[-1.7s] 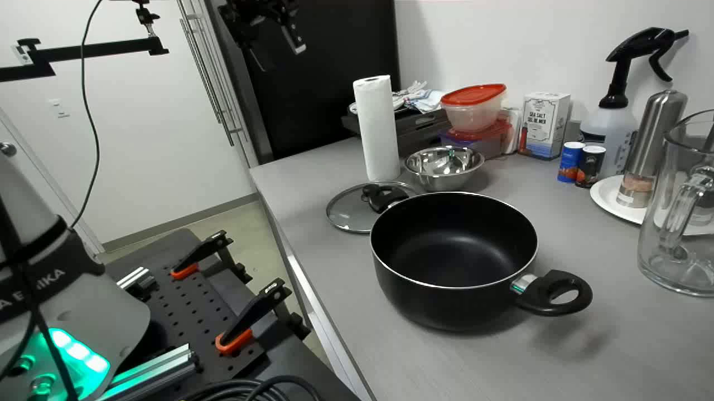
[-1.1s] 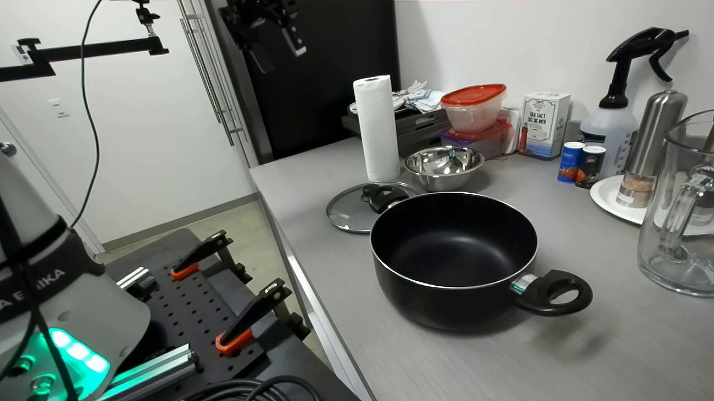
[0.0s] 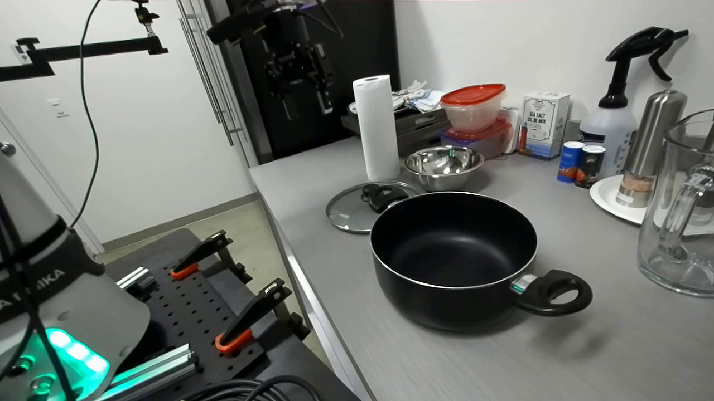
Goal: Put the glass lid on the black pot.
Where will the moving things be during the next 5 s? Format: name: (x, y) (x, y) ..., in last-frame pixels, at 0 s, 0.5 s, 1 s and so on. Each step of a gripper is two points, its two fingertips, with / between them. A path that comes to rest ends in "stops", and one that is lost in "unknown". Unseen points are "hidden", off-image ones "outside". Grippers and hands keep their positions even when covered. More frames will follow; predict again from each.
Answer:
glass lid with black knob: (373, 206) (373, 206) (373, 206) (373, 206) (373, 206) (373, 206) (373, 206) (372, 206) (366, 203) (354, 192) (345, 177)
gripper: (327, 111)/(296, 117) (356, 134)/(325, 137) (383, 153)/(351, 155) (393, 170)/(362, 170) (392, 185)/(360, 183) (387, 189)/(355, 187) (380, 192)/(361, 191) (379, 192)/(362, 191) (373, 191)/(356, 190) (359, 179)/(342, 179) (346, 159)/(328, 159)

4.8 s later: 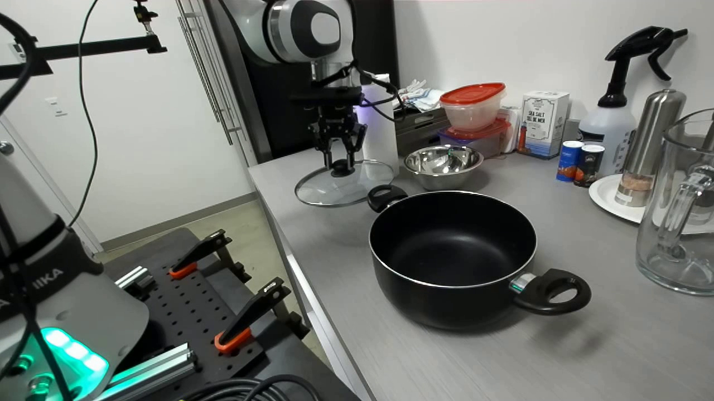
glass lid with black knob: (345, 183) (345, 168) (346, 154) (364, 161) (383, 168) (399, 178) (413, 189) (423, 203) (433, 216) (439, 221) (446, 227)
gripper: (350, 168)/(333, 168) (342, 145)/(324, 146) (350, 137)/(332, 137) (370, 139)/(351, 138) (385, 151)/(367, 146) (401, 161)/(383, 152) (413, 171)/(396, 160) (421, 186)/(405, 172) (429, 199)/(414, 183) (437, 200)/(423, 184) (440, 207)/(427, 190)

